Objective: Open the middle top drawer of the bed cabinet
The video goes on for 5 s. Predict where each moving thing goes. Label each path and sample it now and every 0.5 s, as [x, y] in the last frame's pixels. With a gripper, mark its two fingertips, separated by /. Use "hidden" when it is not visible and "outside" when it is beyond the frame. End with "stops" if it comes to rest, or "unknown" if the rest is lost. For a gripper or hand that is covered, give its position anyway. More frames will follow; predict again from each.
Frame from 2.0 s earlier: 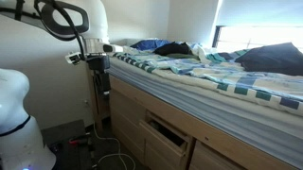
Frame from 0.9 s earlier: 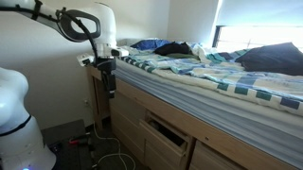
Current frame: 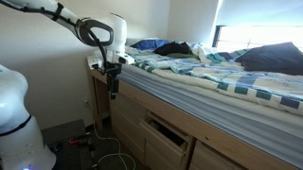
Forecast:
gripper: [114, 99]/[110, 91] [114, 105]/[114, 96] [114, 114]/[116, 106] [113, 117]/[116, 109] [117, 118]/[123, 110] [117, 132]/[126, 124] [117, 134]/[128, 126] [124, 133]/[134, 125] [131, 138]/[141, 130] [131, 141]/[141, 133] [134, 137]/[143, 129]

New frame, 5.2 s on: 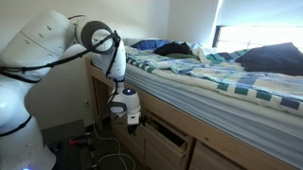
wooden drawer: [163, 141] [163, 141] [163, 141] [163, 141] [163, 141] [163, 141] [163, 141] [162, 141] [161, 143] [158, 145] [155, 147]
gripper: [135, 135]/[144, 127] [139, 135]/[148, 127] [143, 135]/[152, 127] [144, 136]/[152, 129] [148, 134]/[152, 130] [147, 134]/[155, 126] [147, 133]/[154, 127] [148, 133]/[151, 130] [143, 136]/[147, 133] [137, 140]/[140, 137] [129, 145]/[132, 142]

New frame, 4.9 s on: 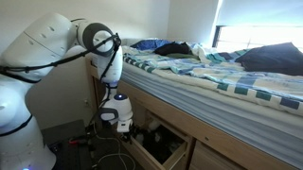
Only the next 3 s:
gripper: [131, 143]/[134, 141] [126, 147]/[129, 144] [119, 147]/[126, 141] [113, 146]/[124, 136] [112, 141]/[123, 130] [114, 133]/[124, 122] [121, 124]/[130, 113]

